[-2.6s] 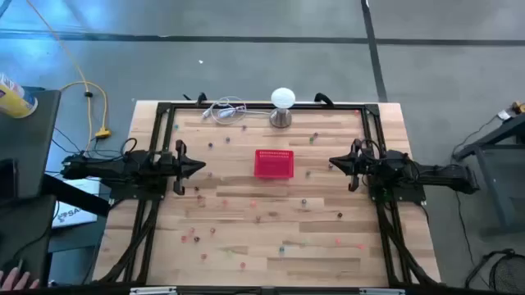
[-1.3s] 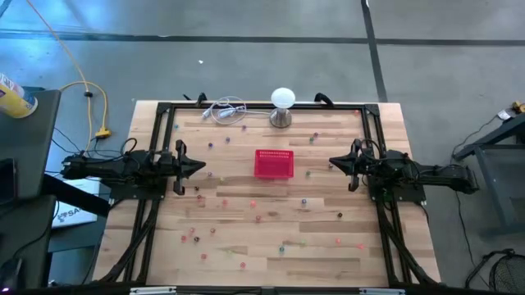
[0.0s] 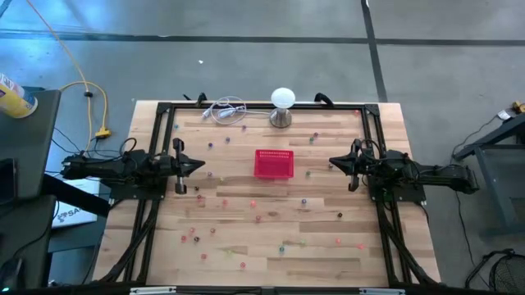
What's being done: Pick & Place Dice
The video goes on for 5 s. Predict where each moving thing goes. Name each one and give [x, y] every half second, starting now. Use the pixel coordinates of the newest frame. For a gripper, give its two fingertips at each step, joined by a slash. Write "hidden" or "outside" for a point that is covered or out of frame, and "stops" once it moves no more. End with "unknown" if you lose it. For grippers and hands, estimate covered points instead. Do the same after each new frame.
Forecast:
robot's left gripper: [206, 164]/[206, 164] [206, 164]/[206, 164] [206, 164]/[206, 164] [205, 163]/[205, 163] [206, 161]/[206, 161] [207, 162]/[207, 162] [214, 167]/[214, 172] [216, 167]/[217, 172] [218, 169]/[219, 174] [219, 169]/[219, 174] [219, 173]/[219, 179]
robot's right gripper: [329, 160]/[329, 160] [329, 160]/[329, 160] [329, 166]/[329, 166] [333, 157]/[333, 157] [341, 163]/[343, 162] [331, 167]/[340, 162] [326, 168]/[336, 164] [328, 166]/[335, 164] [329, 168]/[336, 166] [327, 166]/[334, 164] [330, 166]/[331, 166]

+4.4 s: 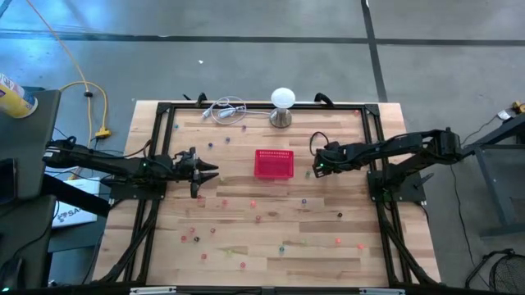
robot's right gripper: [327, 166]/[334, 164] [330, 166]/[332, 166] [314, 161]/[315, 161] [284, 159]/[285, 158] [273, 162]/[280, 153] [272, 165]/[279, 155] [285, 173]/[292, 163] [307, 178]/[317, 171] [306, 174]/[316, 168] stops

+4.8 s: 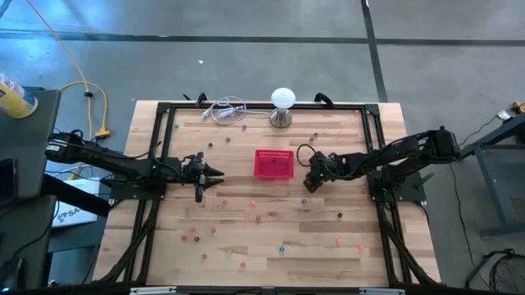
robot's left gripper: [224, 175]/[224, 181] [224, 175]/[224, 181] [224, 175]/[224, 181] [225, 172]/[225, 177] [225, 165]/[226, 171] [226, 171]/[225, 176] [225, 177]/[225, 183] [226, 169]/[226, 175] [223, 180]/[223, 186] [221, 178]/[221, 184] [204, 174]/[205, 180]
robot's right gripper: [307, 176]/[313, 169] [306, 173]/[310, 169] [308, 173]/[311, 170] [300, 174]/[300, 173] [284, 171]/[285, 170] [278, 165]/[281, 160] [273, 168]/[280, 158] [272, 172]/[278, 162] [261, 179]/[265, 167] [267, 207]/[270, 193] [268, 206]/[271, 192]

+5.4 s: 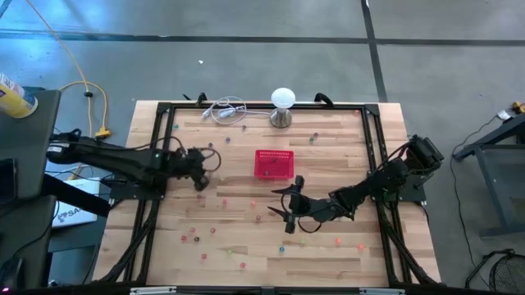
robot's left gripper: [202, 165]/[206, 169] [205, 169]/[209, 172] [207, 172]/[211, 175] [208, 171]/[212, 175] [210, 170]/[214, 173] [210, 170]/[214, 173] [210, 170]/[214, 173] [209, 171]/[213, 175] [211, 173]/[212, 174] [229, 165]/[230, 167] [264, 166]/[265, 168]

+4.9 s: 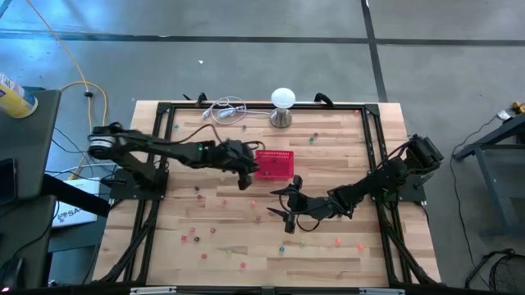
pale translucent die: [221, 179] [221, 179] [221, 179] hidden hidden hidden hidden hidden hidden [263, 166] [263, 166]
robot's left gripper: [259, 166]/[260, 168] [266, 165]/[268, 171] [229, 181]/[230, 188] [220, 177]/[225, 182] [218, 174]/[224, 179] [219, 177]/[225, 181] [220, 176]/[225, 181] [225, 176]/[226, 177] [259, 172]/[260, 174] [263, 163]/[266, 170] [264, 163]/[266, 172]

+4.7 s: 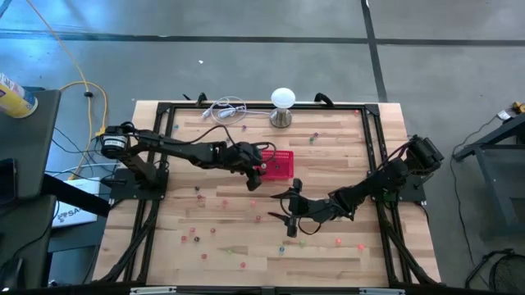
pale translucent die: [263, 166] [263, 166] hidden hidden hidden hidden [276, 161] stops
robot's left gripper: [263, 164]/[266, 172] [263, 164]/[265, 172] [264, 162]/[265, 171] [266, 165]/[266, 175] [268, 161]/[269, 170] [267, 161]/[268, 171] [237, 184]/[237, 192] [237, 206]/[238, 215] [238, 214]/[238, 224] [240, 213]/[240, 223] [238, 218]/[238, 228]
robot's right gripper: [269, 212]/[271, 198] [269, 212]/[271, 198] [269, 209]/[272, 195] [271, 168]/[278, 158] [268, 161]/[275, 152] [268, 164]/[275, 154] [279, 193]/[283, 181] [305, 210]/[309, 198] [313, 210]/[318, 199] [309, 208]/[314, 197] [303, 209]/[308, 198]

